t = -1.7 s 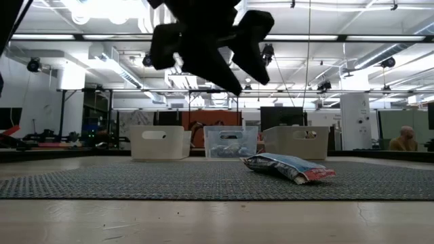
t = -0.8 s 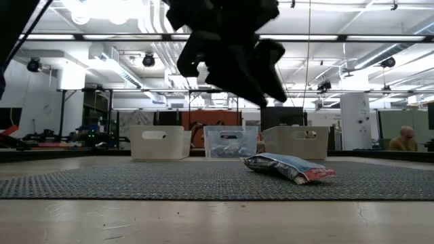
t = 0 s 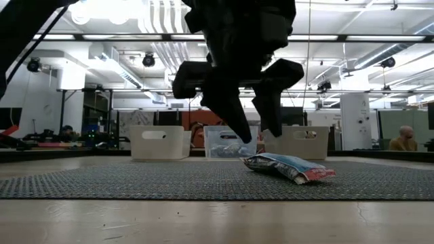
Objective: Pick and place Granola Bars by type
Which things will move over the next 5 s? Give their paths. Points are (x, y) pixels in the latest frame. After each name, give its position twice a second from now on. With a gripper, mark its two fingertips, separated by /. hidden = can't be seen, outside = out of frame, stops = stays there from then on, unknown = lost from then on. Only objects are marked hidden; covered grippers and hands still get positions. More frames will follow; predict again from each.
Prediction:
blue and red granola bar: (288, 167) (289, 167) (290, 167) (291, 167) (292, 167) (292, 167) (298, 161) (302, 154) (305, 147) (298, 135) (271, 117)
robot's left gripper: (274, 134)/(248, 139) (276, 146)/(250, 152) (277, 152)/(253, 161) (268, 163)/(244, 171) (264, 163)/(245, 170) (260, 164)/(246, 169) (264, 157)/(252, 161) (265, 144)/(254, 147) (262, 145)/(255, 147) (266, 126)/(260, 128) (241, 107)/(236, 108)

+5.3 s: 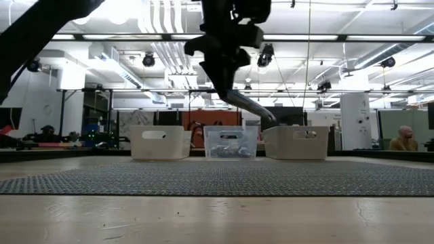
blue and red granola bar: (250, 106) (220, 95) (193, 98) (170, 111) (157, 126) (158, 138) (159, 143) stops
robot's left gripper: (225, 96)/(222, 96) (198, 89)/(198, 88) (176, 86)/(178, 85) (162, 106)/(166, 105) (157, 125)/(161, 124) (154, 132)/(159, 132) (152, 132)/(164, 131) (163, 125)/(173, 122) (177, 87)/(177, 87) (188, 13)/(188, 13) outside

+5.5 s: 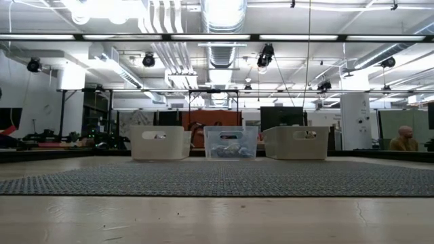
robot's left gripper: outside outside outside outside (158, 4)/(158, 4) (151, 35)/(151, 35) (137, 47)/(137, 47) (126, 57)/(126, 57) (119, 75)/(119, 75) (112, 76)/(112, 76) (111, 79)/(111, 79)
robot's right gripper: outside outside outside outside (351, 3)/(351, 3) (350, 31)/(350, 31) (363, 28)/(363, 28) stops

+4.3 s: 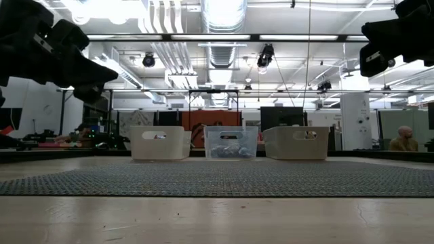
robot's right gripper: (363, 29)/(363, 29) (363, 29)/(363, 29) (362, 33)/(362, 33) (363, 44)/(363, 44) stops

